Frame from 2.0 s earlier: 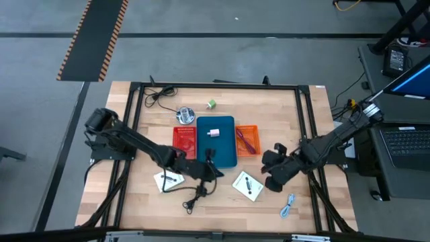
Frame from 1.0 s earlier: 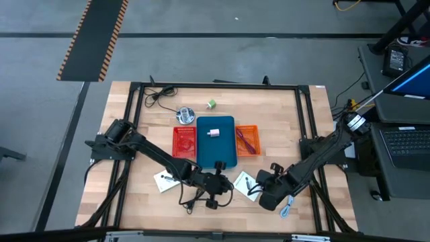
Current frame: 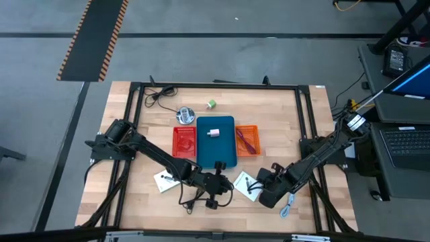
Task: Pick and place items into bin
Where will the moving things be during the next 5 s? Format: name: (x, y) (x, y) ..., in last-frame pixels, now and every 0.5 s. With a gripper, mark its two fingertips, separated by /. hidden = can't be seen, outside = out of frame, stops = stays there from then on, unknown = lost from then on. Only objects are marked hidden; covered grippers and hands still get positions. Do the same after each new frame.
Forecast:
robot's left gripper: (232, 188)/(231, 189) (231, 188)/(231, 189) (231, 186)/(230, 190) (232, 185)/(229, 190) (235, 183)/(232, 187) (236, 182)/(232, 186) (236, 182)/(232, 186) (239, 182)/(235, 185) (239, 187)/(236, 188) (237, 190)/(236, 190) (236, 190)/(235, 190)

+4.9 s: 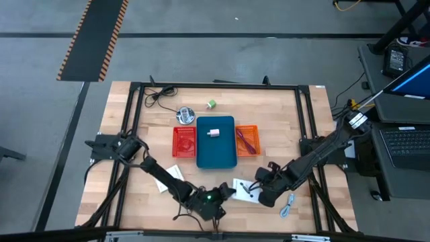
white product box: (247, 191) (243, 187) (239, 182) (227, 167) (210, 158) (194, 149) (191, 143) (196, 139) (201, 135) (200, 133) (200, 139)
robot's left gripper: (236, 190)/(236, 191) (232, 189)/(232, 190) (228, 186)/(228, 187) (215, 170)/(215, 171) (201, 159)/(201, 160) (182, 152)/(182, 153) (181, 149)/(181, 150) (181, 147)/(181, 148) (191, 143)/(191, 144) (187, 138)/(187, 138) (192, 142)/(192, 143)
robot's right gripper: (259, 187)/(259, 187) (257, 184)/(257, 184) (263, 178)/(263, 178) (256, 166)/(256, 166) (251, 164)/(251, 164) (247, 160)/(247, 160) (246, 156)/(246, 156) stops

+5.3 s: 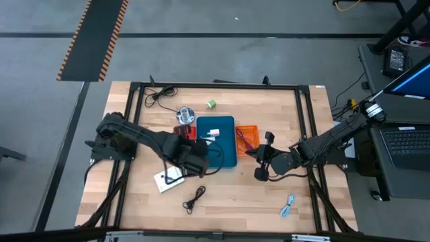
white product box: (200, 144) (194, 142) (188, 139) (182, 137) (182, 138) (183, 139) (183, 141) stops
robot's left gripper: (193, 148)/(193, 149) (190, 157)/(191, 157) (187, 147)/(187, 148) (172, 139)/(172, 139) (172, 142)/(172, 142) (175, 141)/(175, 142) (176, 142)/(176, 143) (177, 142)/(177, 143) (177, 140)/(178, 144) (181, 147)/(182, 151) (182, 147)/(182, 149)

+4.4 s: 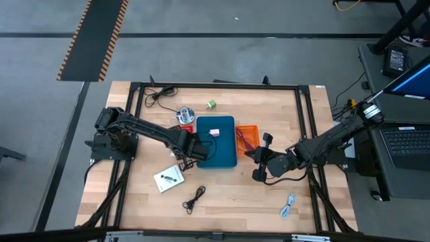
robot's left gripper: (180, 147)/(181, 151) (182, 146)/(183, 149) (185, 144)/(185, 144) (195, 156)/(195, 156) (198, 165)/(198, 165) (195, 174)/(195, 174) (196, 195)/(196, 195) (189, 202)/(189, 202) (192, 198)/(193, 198) (189, 198)/(193, 202) (190, 198)/(194, 204)
robot's right gripper: (245, 153)/(245, 153) (245, 153)/(245, 153) (244, 153)/(244, 153) (242, 157)/(242, 157) (242, 157)/(242, 157) (242, 162)/(242, 162) (242, 160)/(242, 160) stops

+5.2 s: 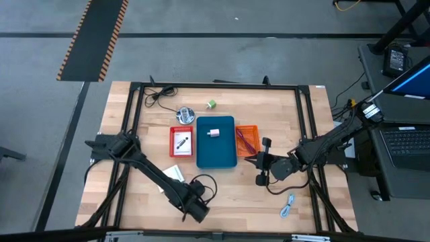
coiled black cable: (193, 200) (194, 199) (196, 194) (198, 184) (199, 179) (205, 174) (211, 170) (219, 167) (225, 166) (229, 162) (237, 155)
robot's left gripper: (188, 199)/(193, 205) (188, 204)/(188, 205) (185, 200)/(186, 202) (189, 183)/(189, 185) (198, 178)/(198, 180) (206, 173)/(206, 174) (211, 168)/(211, 170) (222, 166)/(222, 168) (227, 165)/(227, 167) (227, 163)/(227, 167) (221, 164)/(220, 170)
robot's right gripper: (245, 159)/(245, 159) (245, 159)/(245, 159) (245, 159)/(245, 159) (245, 159)/(245, 159) (241, 160)/(241, 160) (235, 171)/(235, 169) (231, 174)/(231, 163) (226, 170)/(226, 157) (225, 169)/(225, 158) (225, 164)/(225, 163) (229, 160)/(229, 160)

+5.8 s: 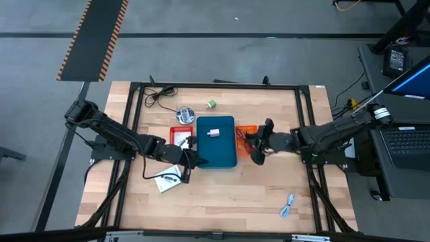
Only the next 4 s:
robot's left gripper: (208, 162)/(208, 163) (208, 162)/(208, 163) (208, 162)/(208, 162) (208, 162)/(208, 162) (208, 162)/(208, 162) (208, 162)/(208, 162) (208, 159)/(208, 159) (206, 155)/(206, 155) (207, 132)/(207, 132)
robot's right gripper: (244, 138)/(244, 138) (244, 129)/(245, 128) (240, 131)/(241, 130) (241, 134)/(241, 134) (243, 137)/(244, 136) (246, 138)/(249, 135) (244, 132)/(247, 127) (239, 134)/(241, 130) (237, 125)/(237, 125)

